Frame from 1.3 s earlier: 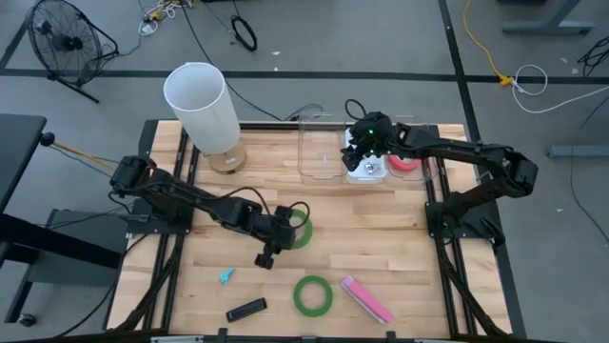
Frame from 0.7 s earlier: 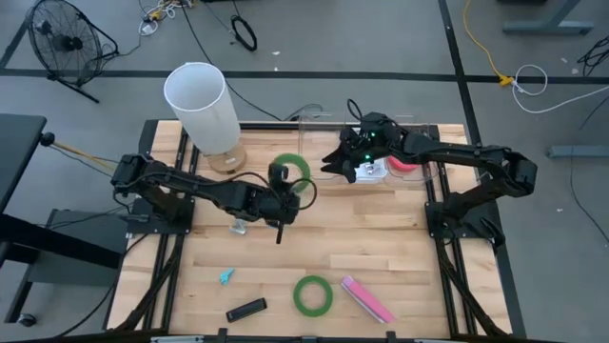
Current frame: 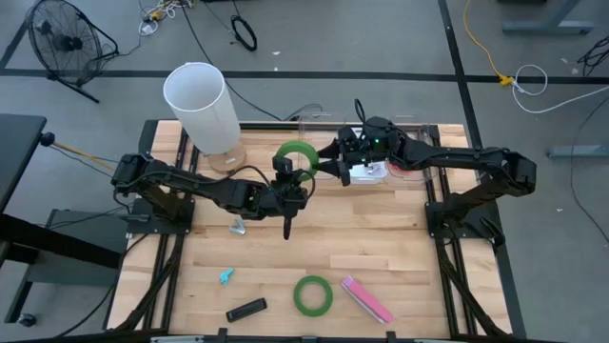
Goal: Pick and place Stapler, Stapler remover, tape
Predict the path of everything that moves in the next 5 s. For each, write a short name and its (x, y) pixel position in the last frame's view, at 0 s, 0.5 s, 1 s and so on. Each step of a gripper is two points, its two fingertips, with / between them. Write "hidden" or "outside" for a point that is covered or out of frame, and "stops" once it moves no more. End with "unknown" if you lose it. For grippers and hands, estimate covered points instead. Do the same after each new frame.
green tape roll: (297, 160) (323, 151) (348, 143) (375, 135) (414, 146) (412, 152) (415, 147) (412, 148) stops
robot's left gripper: (302, 171)/(303, 176) (303, 170)/(303, 175) (299, 161)/(303, 177) (297, 166)/(299, 180) (280, 166)/(281, 180) (280, 176)/(281, 190) (281, 178)/(282, 193) (281, 180)/(282, 195) (282, 180)/(283, 195) (287, 185)/(288, 200) (293, 230)/(291, 245)
robot's right gripper: (313, 166)/(314, 156) (311, 164)/(311, 160) (322, 155)/(323, 151) (386, 137)/(389, 134) (420, 151)/(424, 149) (418, 156)/(421, 155) (418, 151)/(421, 151) (412, 148)/(415, 149) (408, 142)/(418, 145) (408, 131)/(414, 129) (395, 152)/(397, 146)

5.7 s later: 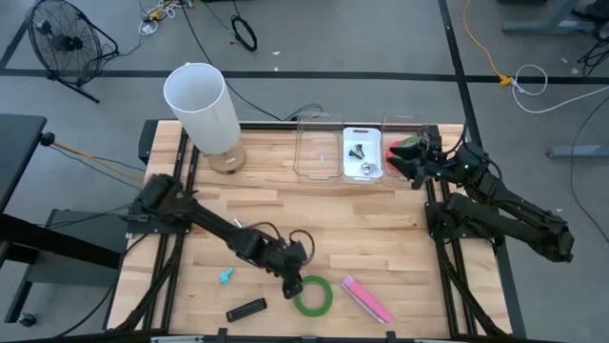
green tape roll: (312, 295) (312, 295) (317, 270) (325, 227) (342, 174) (350, 153) (353, 150) (358, 144) (376, 131) (406, 133) (407, 148)
robot's left gripper: (299, 270)/(303, 283) (302, 279)/(308, 291) (305, 273)/(306, 278) (314, 215)/(316, 221) (335, 149)/(337, 154) (343, 134)/(345, 139) (342, 132)/(345, 138) (331, 128)/(337, 141) (289, 132)/(293, 140) (262, 124)/(267, 132) (236, 131)/(243, 139)
robot's right gripper: (387, 158)/(389, 150) (385, 161)/(387, 152) (385, 161)/(387, 153) (384, 168)/(385, 160) (386, 170)/(384, 159) (368, 166)/(367, 155) (360, 161)/(360, 158) (366, 154)/(366, 151) (384, 140)/(386, 138) (409, 142)/(412, 141) (407, 154)/(411, 154)

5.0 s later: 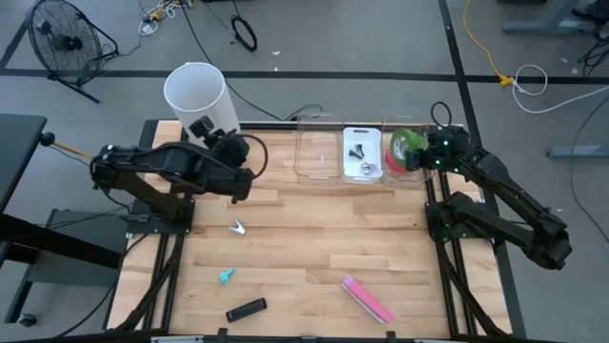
robot's left gripper: (236, 131)/(243, 139) (233, 140)/(239, 148) (233, 141)/(240, 149) (234, 142)/(240, 151) (235, 144)/(241, 152) (242, 172)/(247, 180) (250, 208)/(252, 214) (240, 214)/(245, 219) (241, 217)/(243, 228) (237, 216)/(236, 227) (238, 217)/(237, 227)
robot's right gripper: (407, 154)/(411, 154) (402, 148)/(406, 148) (394, 147)/(402, 147) (401, 141)/(415, 141) (391, 141)/(400, 139) (368, 159)/(372, 153) (363, 166)/(366, 158) stops

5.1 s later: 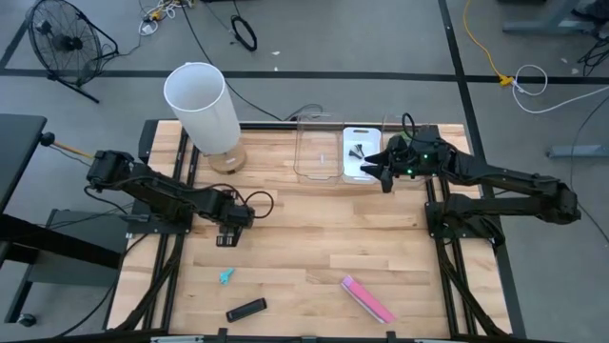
pale blue staple remover: (237, 227) hidden hidden (318, 154) (319, 154) (321, 154) (323, 153) (320, 152) (351, 139) (360, 141) (357, 144)
robot's left gripper: (237, 219)/(236, 226) (241, 222)/(241, 225) (277, 192)/(277, 195) (306, 150)/(306, 153) (326, 154)/(327, 156) (324, 150)/(325, 152) (324, 149)/(325, 152) (322, 148)/(325, 157) (312, 150)/(315, 159) (302, 159)/(305, 167) (300, 167)/(302, 176)
robot's right gripper: (361, 168)/(364, 160) (360, 167)/(363, 159) (359, 164)/(362, 157) (360, 159)/(364, 151) (351, 159)/(355, 151) (330, 159)/(333, 152) (326, 153)/(327, 153) (327, 152)/(327, 151) (346, 138)/(346, 138) (362, 142)/(362, 142) (359, 144)/(366, 140)

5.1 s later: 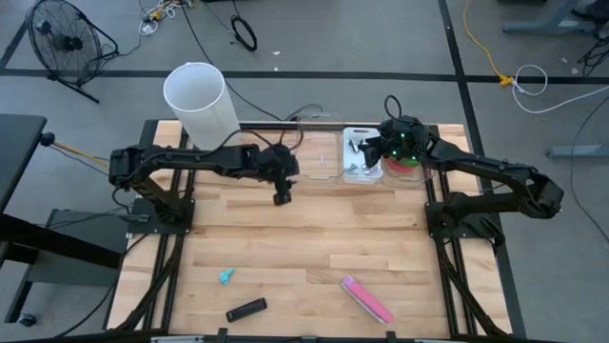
robot's left gripper: (296, 176)/(297, 184) (260, 234)/(259, 242) (237, 256)/(240, 264) (223, 267)/(228, 275) (220, 274)/(228, 284) (213, 267)/(222, 277) (218, 268)/(227, 277) (215, 269)/(226, 276) (214, 264)/(218, 267) (226, 257)/(228, 258) (261, 224)/(262, 226)
robot's right gripper: (358, 146)/(365, 141) (355, 148)/(362, 143) (354, 150)/(361, 144) (352, 153)/(358, 147) (352, 153)/(358, 147) (352, 153)/(358, 147) (353, 152)/(359, 146) (352, 153)/(359, 147) (353, 154)/(359, 148) (353, 154)/(359, 148) (348, 162)/(352, 155)

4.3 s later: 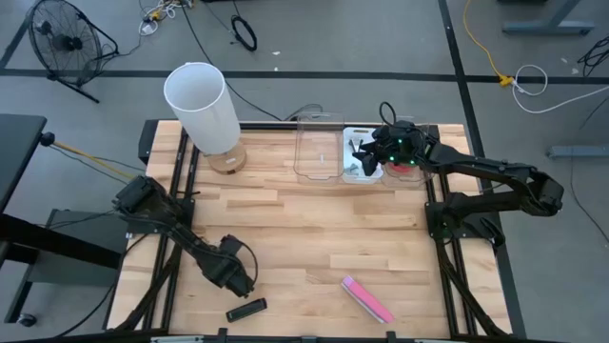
turquoise staple remover: hidden hidden (282, 205) (308, 207) (327, 206) (321, 200) (321, 201) (321, 200) (320, 196) (333, 181) (350, 163)
robot's left gripper: (220, 260)/(221, 262) (246, 242)/(248, 244) (284, 209)/(285, 211) (322, 219)/(322, 222) (330, 211)/(330, 214) (320, 200)/(320, 202) (324, 205)/(324, 207) (324, 205)/(324, 208) (323, 201)/(323, 206) (319, 194)/(320, 203) (305, 196)/(306, 205)
robot's right gripper: (353, 154)/(359, 148) (352, 156)/(358, 150) (340, 178)/(339, 168) (333, 192)/(332, 180) (330, 201)/(328, 188) (332, 196)/(330, 183) (330, 194)/(328, 181) (325, 196)/(324, 187) (324, 191)/(324, 191) (334, 173)/(334, 173) (370, 136)/(370, 136)

